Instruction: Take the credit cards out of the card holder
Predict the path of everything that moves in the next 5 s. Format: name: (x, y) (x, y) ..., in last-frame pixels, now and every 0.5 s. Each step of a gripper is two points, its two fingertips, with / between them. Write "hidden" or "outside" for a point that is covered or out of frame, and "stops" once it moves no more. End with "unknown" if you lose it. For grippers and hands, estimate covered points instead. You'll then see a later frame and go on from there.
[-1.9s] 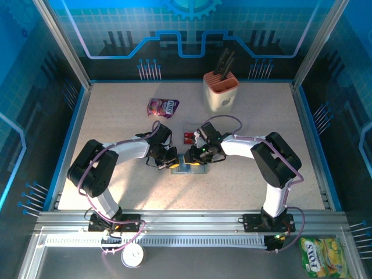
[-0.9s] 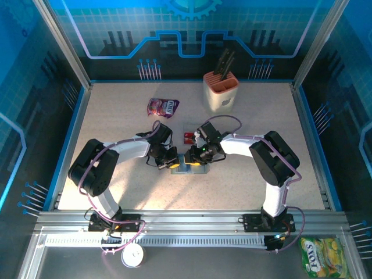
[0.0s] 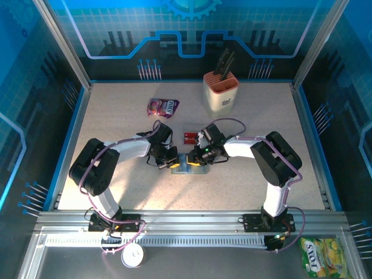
blue credit card: (185, 163) (185, 162) (196, 160) (202, 148) (200, 137) (198, 130) (196, 127) (195, 124) (194, 123) (195, 126) (196, 128)
robot's right gripper: (188, 162)/(190, 163) (189, 162)/(191, 162) (199, 159)/(199, 159) (206, 148)/(206, 148) (206, 136)/(206, 136) (198, 126)/(198, 126) (197, 125)/(197, 124) (197, 125)/(197, 124) (196, 120)/(196, 120) (197, 126)/(197, 126) (196, 129)/(197, 126)

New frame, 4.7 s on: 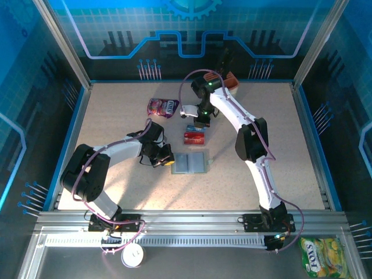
robot's right gripper: (197, 128)/(197, 128) (197, 125)/(197, 122) (197, 122)/(197, 118) (196, 124)/(196, 119) (196, 124)/(197, 118) (193, 123)/(195, 116) (191, 142)/(195, 139) (187, 154)/(192, 153) (180, 160)/(186, 160) (179, 162)/(185, 164) (178, 164)/(183, 165)

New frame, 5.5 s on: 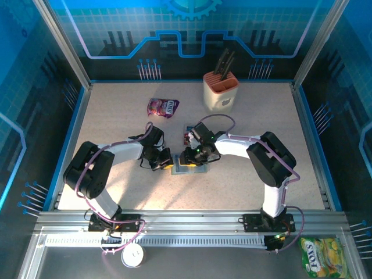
robot's left gripper: (172, 166)/(172, 166) (172, 163)/(173, 162) (177, 165)/(181, 162) (178, 165)/(182, 163) (181, 163)/(182, 162) (183, 161)/(185, 160) (191, 160)/(194, 159) (195, 159)/(200, 157) (193, 161)/(200, 157) (198, 151)/(205, 147) (179, 157)/(186, 153)
robot's right gripper: (181, 164)/(188, 165) (183, 164)/(188, 165) (184, 162)/(189, 164) (185, 162)/(189, 164) (186, 163)/(189, 165) (191, 159)/(195, 161) (198, 156)/(203, 159) (202, 157)/(207, 159) (202, 157)/(207, 160) (198, 158)/(204, 160) (184, 159)/(190, 161)

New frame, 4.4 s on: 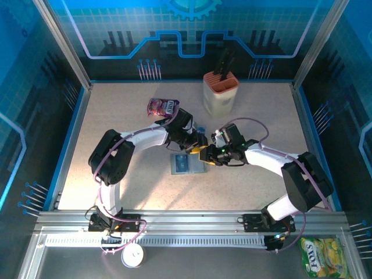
robot's left gripper: (200, 150)/(207, 147) (182, 157)/(188, 152) (179, 156)/(181, 155) (177, 162)/(178, 162) (177, 164)/(177, 164) stops
robot's right gripper: (200, 159)/(205, 161) (185, 159)/(191, 160) (182, 160)/(189, 162) stops

